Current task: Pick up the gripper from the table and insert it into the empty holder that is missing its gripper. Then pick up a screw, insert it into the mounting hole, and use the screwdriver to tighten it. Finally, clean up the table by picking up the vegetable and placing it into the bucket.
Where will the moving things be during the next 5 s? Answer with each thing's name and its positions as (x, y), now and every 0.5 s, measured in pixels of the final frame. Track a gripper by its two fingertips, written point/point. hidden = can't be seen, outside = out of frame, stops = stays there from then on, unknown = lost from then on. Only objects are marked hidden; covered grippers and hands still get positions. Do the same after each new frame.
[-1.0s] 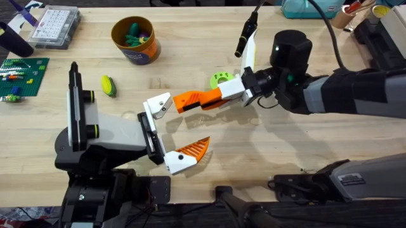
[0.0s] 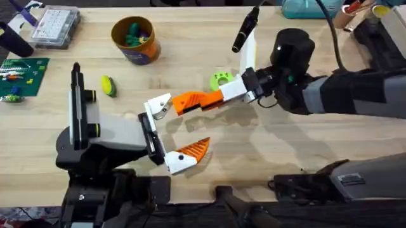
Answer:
orange gripper finger piece: (190, 102) (187, 106) (187, 105) (188, 108) (188, 108) (188, 108) (184, 112) (184, 111) stops
robot's right gripper: (202, 106)/(202, 106) (199, 110)/(199, 110) (199, 110)/(199, 110) (201, 112)/(201, 112) (203, 115)/(203, 115) (199, 114)/(199, 114) (196, 117)/(196, 117) stops

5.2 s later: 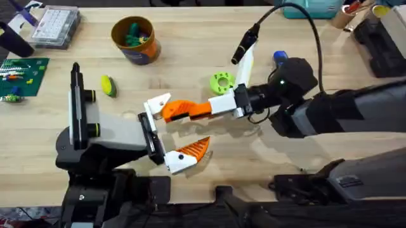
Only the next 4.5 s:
orange gripper finger piece: (181, 110) (172, 106) (171, 106) (170, 105) (170, 103) (171, 104) stops
robot's right gripper: (191, 115)/(191, 115) (181, 111)/(181, 111) (180, 110)/(180, 110) (178, 105)/(178, 105) (177, 104)/(177, 104) (177, 104)/(177, 104) (174, 97)/(178, 105) (174, 96)/(179, 104) (190, 83)/(196, 94) (239, 58)/(241, 75)

